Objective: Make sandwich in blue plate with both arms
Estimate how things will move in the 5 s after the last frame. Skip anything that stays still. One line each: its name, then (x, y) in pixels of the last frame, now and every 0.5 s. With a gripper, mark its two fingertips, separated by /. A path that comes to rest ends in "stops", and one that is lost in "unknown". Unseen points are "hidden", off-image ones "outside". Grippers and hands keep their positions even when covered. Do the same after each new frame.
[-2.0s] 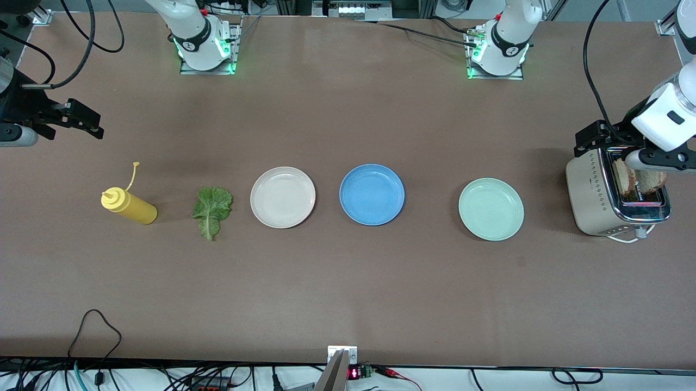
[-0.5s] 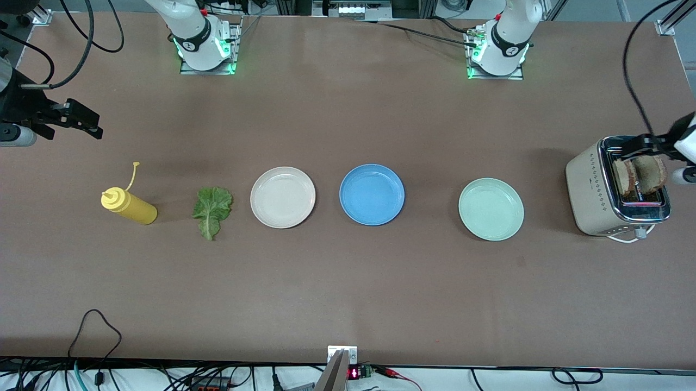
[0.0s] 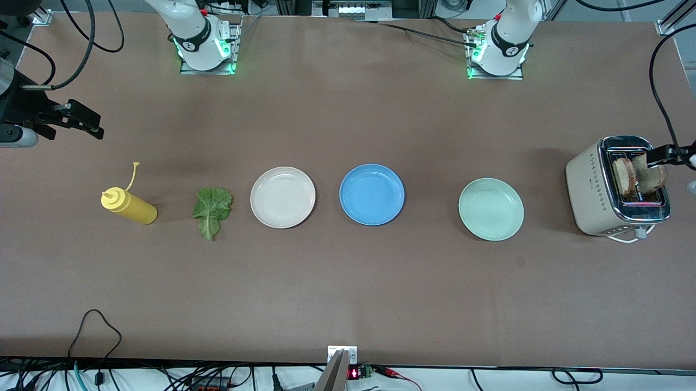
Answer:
green lettuce leaf: (212, 210) (212, 210) (212, 210) (212, 210) (212, 210) (212, 210) (208, 212) (203, 215) (210, 210) (223, 201) (249, 195)
slice of bread: (624, 177) (624, 177) (624, 177) (623, 173) (620, 164) (617, 155) (552, 160) (473, 169) (419, 177) (379, 186) (370, 188)
robot's left gripper: (650, 164)/outside (621, 177)/(661, 180) (618, 177)/(637, 178) (628, 177)/(632, 177) (664, 156)/(669, 156) (648, 145)/(653, 146) (551, 146)/(555, 147) (483, 155)/(485, 157) (415, 186)/(416, 187) (384, 186)/(385, 187) (380, 185)/(380, 186)
robot's right gripper: (55, 136)/(100, 135) (97, 150)/(139, 146) (149, 191)/(184, 185) (182, 218)/(211, 213) (190, 227)/(219, 222) (200, 227)/(212, 225) (205, 227)/(206, 227) (197, 235)/(198, 235) (198, 224)/(200, 223) (224, 214)/(225, 213) (257, 203)/(258, 202)

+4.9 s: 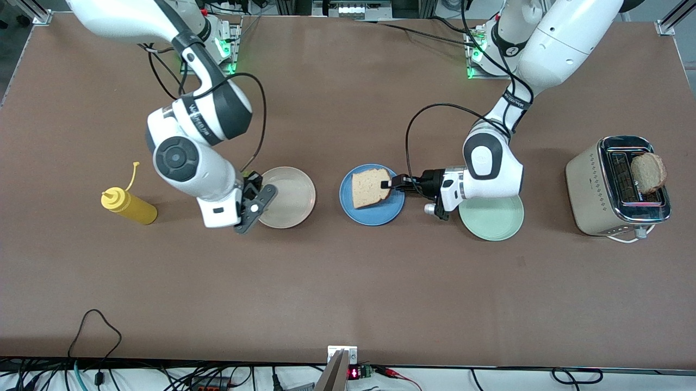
green lettuce leaf: (249, 195) hidden hidden (353, 192) (377, 198) stops
robot's left gripper: (381, 186)/(382, 186) (378, 184)/(380, 186) (384, 187)/(396, 195) (417, 182)/(435, 194) (457, 180)/(482, 193) (505, 178)/(538, 189) (534, 177)/(574, 187) (559, 182)/(602, 190) (567, 184)/(610, 190) stops
robot's right gripper: (251, 204)/(252, 203) (280, 203)/(281, 202) (319, 202)/(319, 201) (359, 197)/(360, 196) (372, 196)/(376, 190) (342, 207)/(360, 183) (257, 239)/(285, 215) (195, 237)/(222, 208) (131, 227)/(151, 192) (78, 210)/(90, 173) (78, 207)/(89, 175)

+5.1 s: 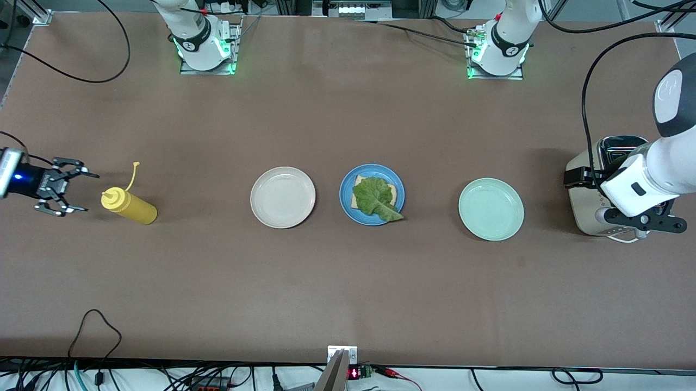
yellow mustard squeeze bottle: (129, 205) (129, 205) (132, 206) (134, 211) (146, 220) (182, 227) (237, 222) (285, 209) (298, 202) (311, 198) (315, 197)
robot's right gripper: (88, 209)/(99, 178) (107, 221)/(119, 193) (134, 227)/(143, 199) (140, 229)/(149, 202) (161, 233)/(164, 217) (194, 242)/(195, 226) (239, 233)/(239, 216) (271, 224)/(271, 208) (293, 216)/(293, 201) (306, 213)/(306, 200) (309, 210)/(308, 197)

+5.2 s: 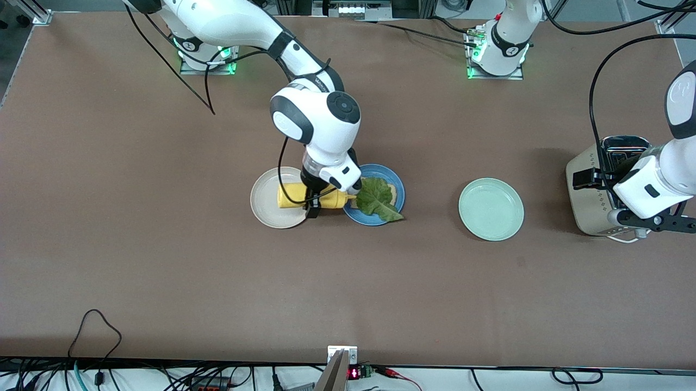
yellow mustard squeeze bottle: (314, 197) (275, 210) (237, 220) (205, 222) (172, 223) (171, 222) (175, 220) stops
robot's left gripper: (576, 185)/(619, 190) (576, 185)/(619, 190) (576, 185)/(619, 190) (576, 185)/(619, 190) (576, 186)/(619, 190) (578, 186)/(621, 190) (595, 187)/(637, 189) (635, 183)/(682, 183) (651, 174)/outside (644, 166)/(682, 169) (649, 171)/(673, 174)
robot's right gripper: (304, 212)/(303, 199) (270, 224)/(271, 210) (219, 235)/(221, 219) (203, 235)/(205, 218) (186, 235)/(187, 219) (194, 230)/(194, 216) (193, 229)/(194, 215) (179, 235)/(181, 206) (133, 226)/(135, 196) (84, 225)/(92, 192) (61, 195)/(86, 165)

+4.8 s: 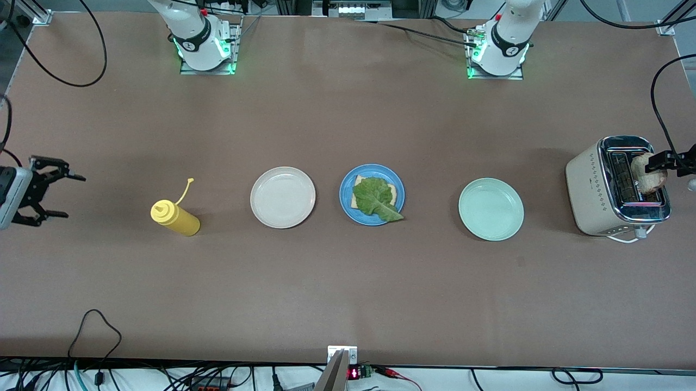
slice of bread: (649, 173) (649, 173) (652, 172) (665, 164) (630, 161) (530, 164) (431, 181) (388, 189) (376, 191) stops
robot's left gripper: (647, 170)/(679, 174) (654, 173)/(664, 174) (662, 170)/(667, 170) (687, 159)/(692, 160) (659, 154)/(663, 155) (542, 162)/(545, 162) (444, 180)/(446, 181) (398, 189)/(399, 189) (388, 191)/(389, 192) (386, 191)/(387, 191) (388, 191)/(395, 196)
robot's right gripper: (67, 214)/(83, 180) (62, 181)/(95, 157) (76, 161)/(118, 147) (73, 150)/(116, 144) (61, 143)/(106, 140) (64, 137)/(109, 135) (62, 138)/(107, 136) (61, 138)/(107, 136) (59, 138)/(105, 136) stops

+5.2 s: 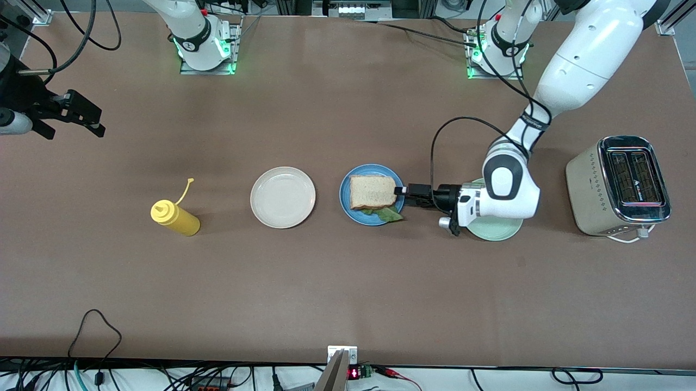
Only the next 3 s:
robot's left gripper: (394, 191)/(403, 200) (427, 189)/(442, 200) (471, 194)/(494, 205) (524, 186)/(556, 197) (561, 179)/(604, 187) (590, 149)/(637, 152) (585, 140)/(630, 143)

